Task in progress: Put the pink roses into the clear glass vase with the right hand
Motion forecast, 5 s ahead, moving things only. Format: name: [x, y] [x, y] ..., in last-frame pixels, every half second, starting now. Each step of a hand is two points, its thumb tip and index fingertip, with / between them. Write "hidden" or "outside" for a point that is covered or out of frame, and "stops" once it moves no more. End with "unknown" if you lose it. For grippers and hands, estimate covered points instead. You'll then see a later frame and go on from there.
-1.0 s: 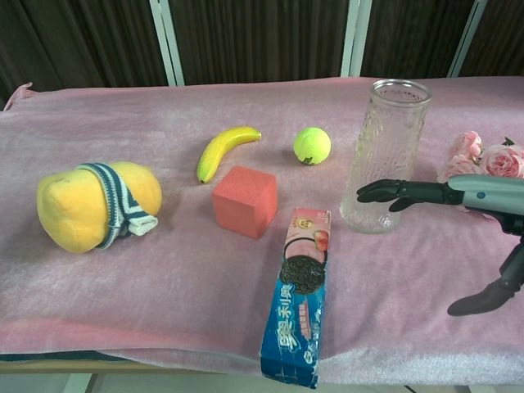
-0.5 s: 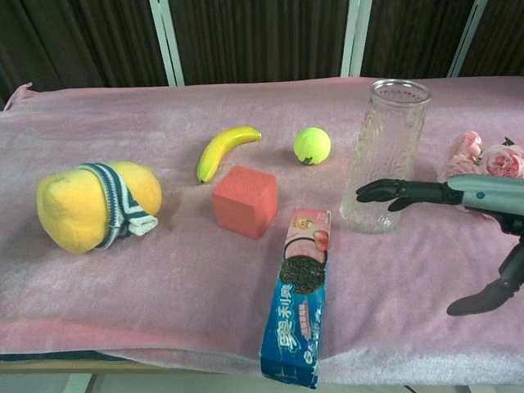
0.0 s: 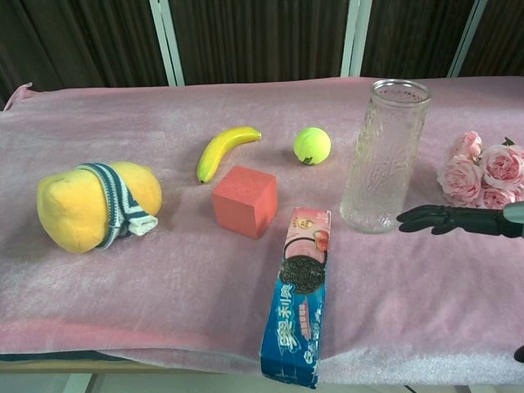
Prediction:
pink rose bouquet: [486, 175] [486, 175] [486, 175] [484, 176] [492, 172] [509, 115] [506, 11] [491, 6] [449, 2] [447, 4] [446, 33]
right robot hand: [515, 355]/[398, 218] outside [522, 233]/[507, 127] [502, 223]/[479, 139] [486, 218]/[472, 149] outside outside outside outside outside outside

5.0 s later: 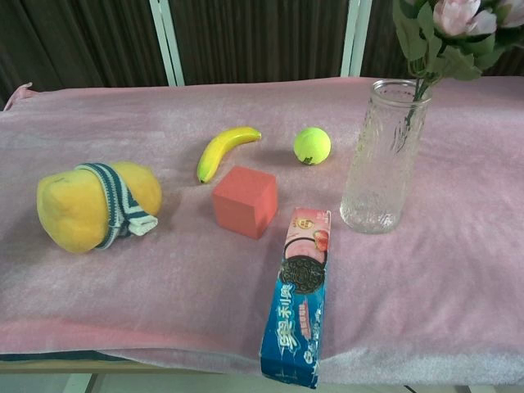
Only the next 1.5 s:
pink rose bouquet: [446, 33] [428, 44] [428, 50] [429, 49]
right robot hand: outside [416, 17]/[454, 44] [436, 70]/[456, 62] [493, 122]/[470, 56]

